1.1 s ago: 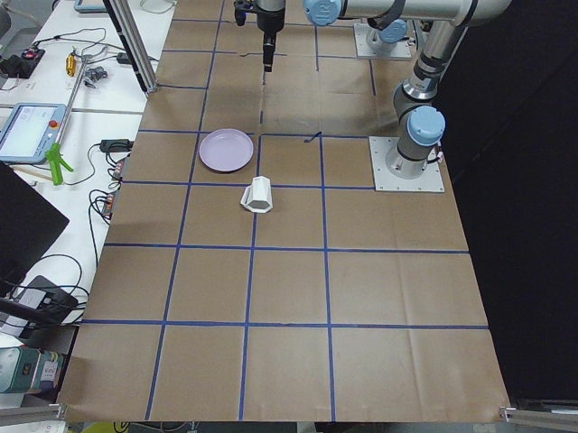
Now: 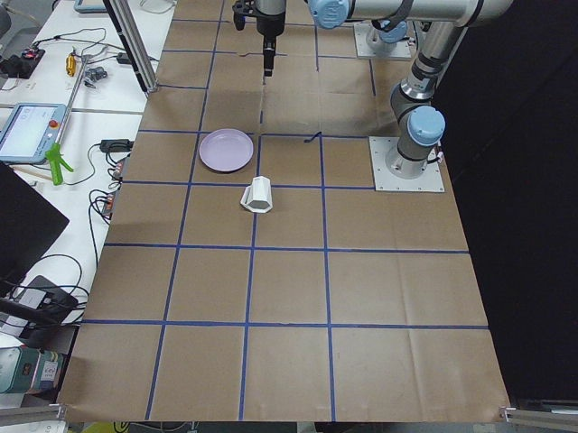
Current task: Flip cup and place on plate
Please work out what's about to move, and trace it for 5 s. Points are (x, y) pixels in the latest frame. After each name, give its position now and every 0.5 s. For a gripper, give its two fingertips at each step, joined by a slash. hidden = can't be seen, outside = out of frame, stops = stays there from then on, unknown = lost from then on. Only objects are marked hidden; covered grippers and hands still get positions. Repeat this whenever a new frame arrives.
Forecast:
white faceted cup: (257, 195) (257, 195) (257, 195) (257, 195) (257, 195) (257, 195) (257, 195) (257, 195) (256, 192) (248, 182) (232, 163)
black robot gripper: (268, 76)/(268, 71) (276, 103)/(275, 97) (277, 143)/(276, 137) (274, 194)/(274, 186) (267, 226)/(267, 216) (256, 232)/(256, 218) (257, 221)/(257, 209) (258, 210)/(258, 200) (257, 203)/(257, 196) (249, 191)/(249, 186) (235, 171)/(235, 167)

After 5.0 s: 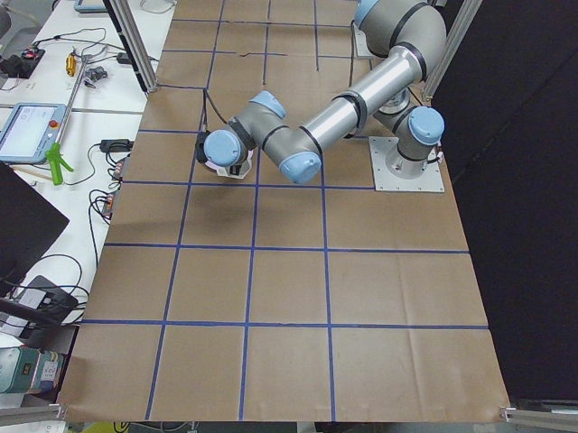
white faceted cup: (232, 163) (228, 156) (225, 148) (222, 142) stops
black robot gripper: (235, 171)/(235, 167) (231, 158)/(231, 154) (227, 146)/(228, 142) (225, 135)/(225, 131) (230, 136)/(228, 130) (237, 112)/(235, 105) (244, 88)/(241, 80) (253, 74)/(250, 67) (262, 69)/(261, 62) stops

